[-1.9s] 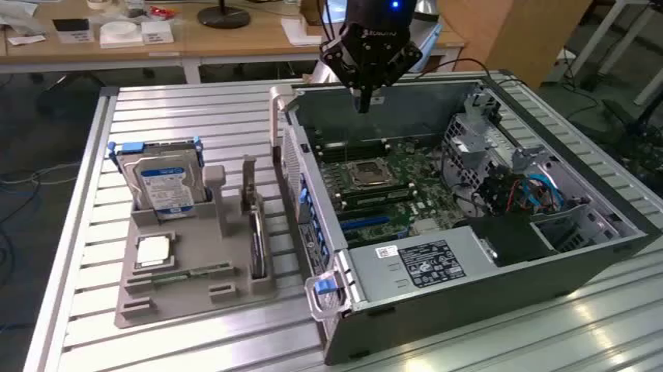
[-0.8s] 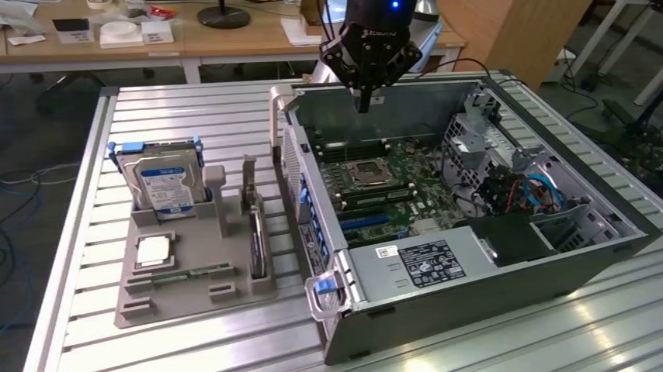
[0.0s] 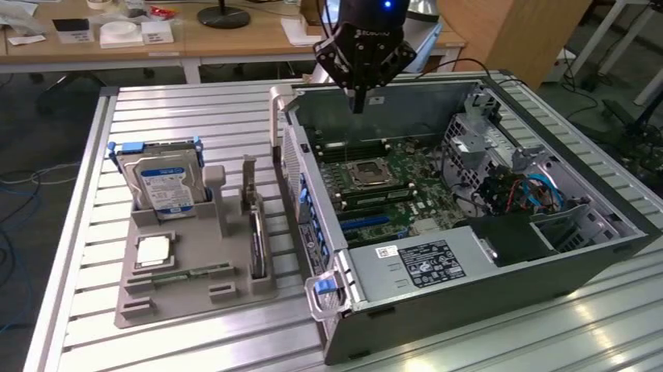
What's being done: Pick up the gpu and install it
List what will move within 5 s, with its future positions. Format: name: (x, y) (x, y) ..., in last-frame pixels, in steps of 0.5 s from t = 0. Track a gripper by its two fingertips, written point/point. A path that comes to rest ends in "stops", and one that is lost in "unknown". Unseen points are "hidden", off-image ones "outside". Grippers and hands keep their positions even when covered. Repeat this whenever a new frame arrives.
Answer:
gripper: (355, 109)/(355, 109) (351, 109)/(350, 109) (346, 109)/(345, 109) (339, 110)/(339, 110) (334, 110)/(333, 110) (328, 110)/(327, 110) (321, 111)/(321, 111) (312, 111)/(312, 111) (305, 111)/(304, 111) (296, 111)/(296, 111) (287, 112)/(286, 112)

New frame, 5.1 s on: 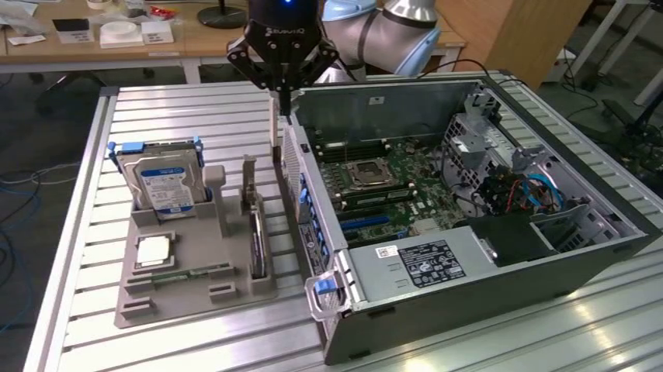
gripper: (285, 111)/(284, 112) (274, 112)/(274, 112) (264, 112)/(264, 112) (255, 112)/(254, 112) (250, 112)/(250, 112) (250, 112)/(250, 112) (251, 117)/(250, 117) (251, 123)/(250, 123) (251, 129)/(250, 129) (250, 135)/(250, 135) (250, 140)/(249, 140)

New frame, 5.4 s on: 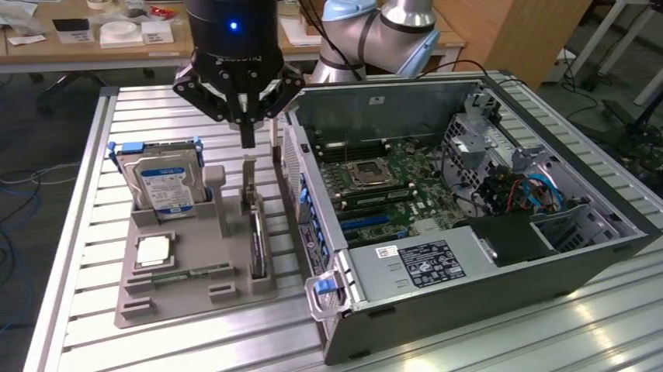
gripper: (248, 143)/(248, 143) (248, 147)/(247, 147) (248, 151)/(248, 151) (246, 151)/(246, 151) (243, 152)/(243, 152) (243, 153)/(242, 153) (243, 153)/(242, 153) (243, 153)/(242, 153) (244, 153)/(242, 154) (252, 153)/(233, 154) (257, 152)/(228, 154)

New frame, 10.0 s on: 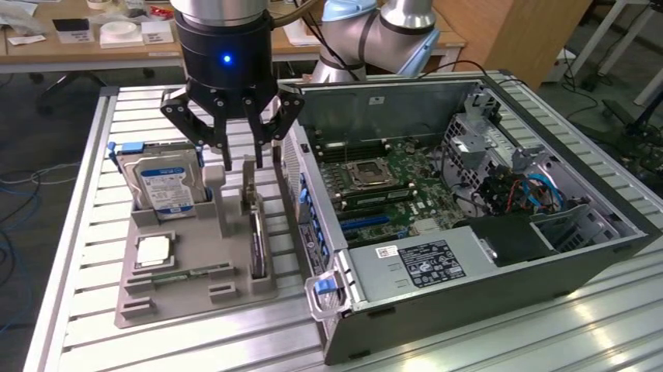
gripper: (258, 163)/(230, 166) (258, 163)/(230, 166) (258, 165)/(230, 167) (258, 170)/(231, 172) (258, 171)/(231, 173) (258, 174)/(232, 176) stops

